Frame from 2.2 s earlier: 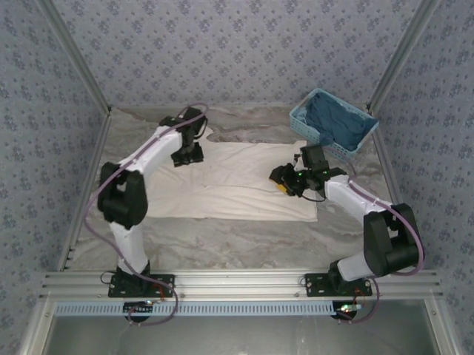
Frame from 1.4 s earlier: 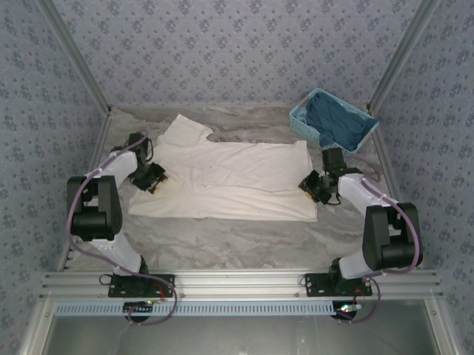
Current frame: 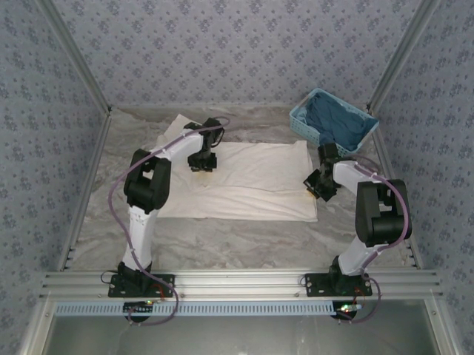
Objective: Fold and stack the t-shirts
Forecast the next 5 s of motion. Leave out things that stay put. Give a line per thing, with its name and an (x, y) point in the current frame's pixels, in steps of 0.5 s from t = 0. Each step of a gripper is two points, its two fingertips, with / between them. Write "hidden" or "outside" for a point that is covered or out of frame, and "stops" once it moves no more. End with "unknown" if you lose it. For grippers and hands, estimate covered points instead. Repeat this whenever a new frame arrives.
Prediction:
cream t-shirt: (221, 177) (221, 177) (221, 177) (221, 177) (221, 177) (221, 177) (221, 177) (219, 185) (216, 197) stops
robot's left gripper: (199, 171)/(205, 171) (198, 173)/(203, 173) (197, 173)/(205, 173) (200, 173)/(201, 173) (203, 167)/(203, 167) (199, 167)/(214, 169) (154, 192)/(161, 187) (148, 209)/(153, 203) (143, 226)/(148, 218) (141, 169)/(149, 160) (163, 135)/(173, 128)
robot's right gripper: (312, 193)/(312, 193) (312, 192)/(312, 193) (312, 192)/(312, 193) (312, 193)/(312, 193) (312, 193)/(312, 193) (311, 193)/(313, 194) (308, 186)/(312, 190) (300, 208)/(304, 211) (304, 231)/(309, 234) (294, 187)/(305, 193) (285, 155)/(296, 159)

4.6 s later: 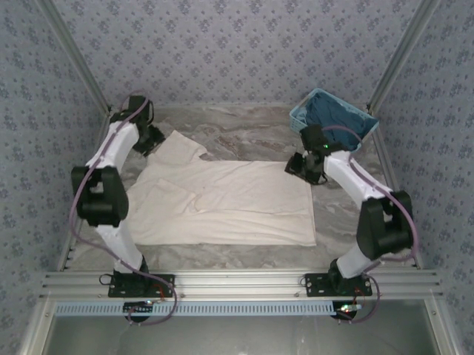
cream t-shirt: (216, 199) (216, 199) (216, 199) (216, 199) (216, 199) (216, 198) (215, 198) (216, 199) (217, 207) (217, 215) (217, 218)
robot's left gripper: (150, 151)/(158, 144) (164, 132)/(173, 125) (170, 134)/(181, 129) (176, 139)/(176, 139) (178, 130)/(178, 130) (178, 129)/(178, 129) (178, 129)/(178, 129) (169, 135)/(169, 135) (148, 164)/(148, 164) (137, 202)/(137, 202) (129, 220)/(129, 220)
robot's right gripper: (290, 172)/(301, 177) (285, 155)/(296, 159) (291, 159)/(301, 164) (292, 158)/(301, 162) (298, 160)/(306, 163) (298, 154)/(305, 157) (303, 158)/(303, 158) (304, 155)/(305, 155) (308, 166)/(308, 166) (308, 194)/(308, 194) (313, 200)/(314, 200)

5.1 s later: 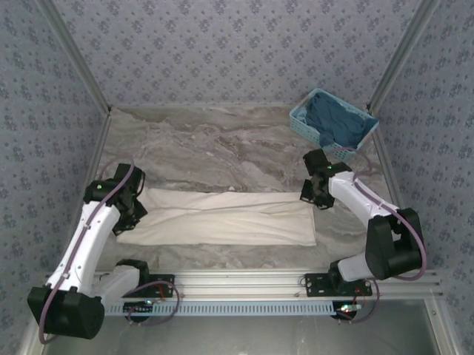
cream t-shirt: (217, 218) (217, 218) (216, 218) (215, 218) (214, 214) (214, 206) (213, 202) (211, 197) (211, 197) (212, 199) (213, 200)
robot's left gripper: (128, 223)/(128, 223) (131, 233)/(131, 233) (126, 235)/(135, 226) (128, 196)/(136, 185) (134, 193)/(137, 190) (132, 185)/(132, 185) (131, 167)/(137, 163) (167, 183)/(170, 182) (170, 183)/(173, 182) (169, 185)/(172, 183) (161, 191)/(166, 188)
robot's right gripper: (314, 201)/(314, 201) (315, 211)/(316, 211) (316, 211)/(323, 213) (301, 197)/(306, 199) (297, 195)/(300, 197) (299, 184)/(302, 185) (307, 170)/(311, 173) (301, 189)/(304, 195) (299, 193)/(300, 197) (307, 199)/(307, 199) (308, 209)/(313, 216)

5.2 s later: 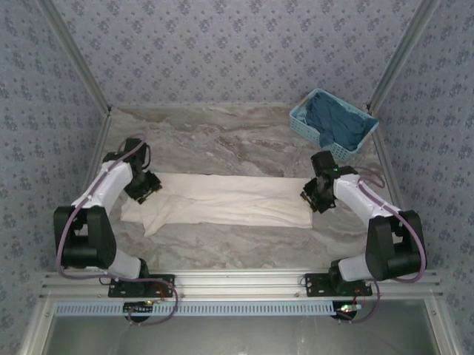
cream t-shirt: (213, 200) (213, 200) (213, 201) (213, 203) (213, 204) (213, 204) (213, 204) (213, 204) (217, 203) (256, 195) (256, 195)
robot's left gripper: (147, 198)/(156, 192) (165, 196)/(175, 190) (174, 203)/(175, 203) (178, 216)/(179, 216) (186, 229)/(194, 224) (181, 218)/(190, 212) (195, 219)/(201, 216) (187, 214)/(198, 210) (169, 206)/(176, 200) (202, 198)/(210, 193) (180, 205)/(189, 200)
robot's right gripper: (305, 201)/(310, 206) (265, 173)/(273, 178) (263, 172)/(271, 176) (263, 173)/(271, 177) (264, 178)/(272, 182) (260, 178)/(268, 181) (257, 176)/(264, 180) (256, 177)/(262, 180) (273, 194)/(277, 196) (306, 183)/(312, 187) (274, 164)/(283, 167)

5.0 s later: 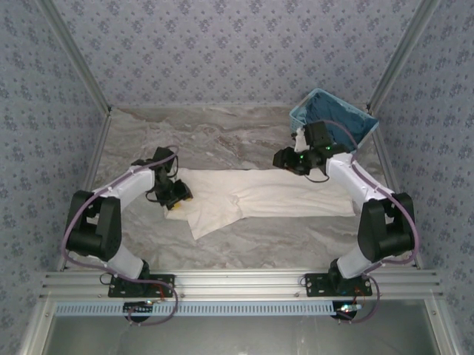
cream t-shirt: (256, 195) (256, 195) (256, 195) (256, 195) (257, 195) (259, 194) (259, 194) (259, 194) (256, 184) stops
robot's left gripper: (180, 205)/(189, 200) (182, 206)/(189, 201) (181, 206)/(188, 202) (187, 202)/(188, 201) (186, 189)/(186, 189) (183, 176)/(183, 176) (171, 183)/(180, 179) (199, 203)/(203, 199) (194, 165)/(199, 161) (218, 121)/(224, 115) (225, 157)/(228, 154)
robot's right gripper: (274, 163)/(283, 167) (264, 170)/(272, 174) (264, 168)/(272, 173) (264, 168)/(271, 173) (264, 169)/(272, 173) (268, 169)/(275, 173) (289, 172)/(296, 176) (316, 186)/(321, 189) (302, 205)/(308, 208) (274, 208)/(283, 213) (283, 192)/(290, 196)

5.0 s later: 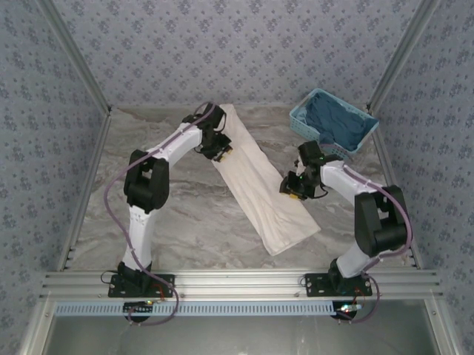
cream t-shirt: (255, 181) (253, 183) (246, 183) (246, 183) (246, 183) (246, 183) (246, 183) (246, 182) (245, 181) (244, 174) (244, 167)
robot's left gripper: (224, 157)/(228, 154) (224, 157)/(228, 153) (229, 151)/(234, 147) (212, 171)/(221, 166) (215, 252)/(223, 249) (219, 253)/(225, 251) (229, 249)/(237, 247) (227, 252)/(238, 249) (221, 255)/(232, 251) (230, 254)/(230, 254) (230, 222)/(230, 222)
robot's right gripper: (283, 192)/(290, 196) (275, 206)/(282, 208) (261, 212)/(268, 216) (271, 202)/(281, 208) (282, 234)/(292, 241) (279, 242)/(288, 248) (275, 245)/(284, 250) (280, 248)/(281, 249) (280, 248)/(280, 248) (278, 250)/(278, 251) (273, 218)/(274, 219)

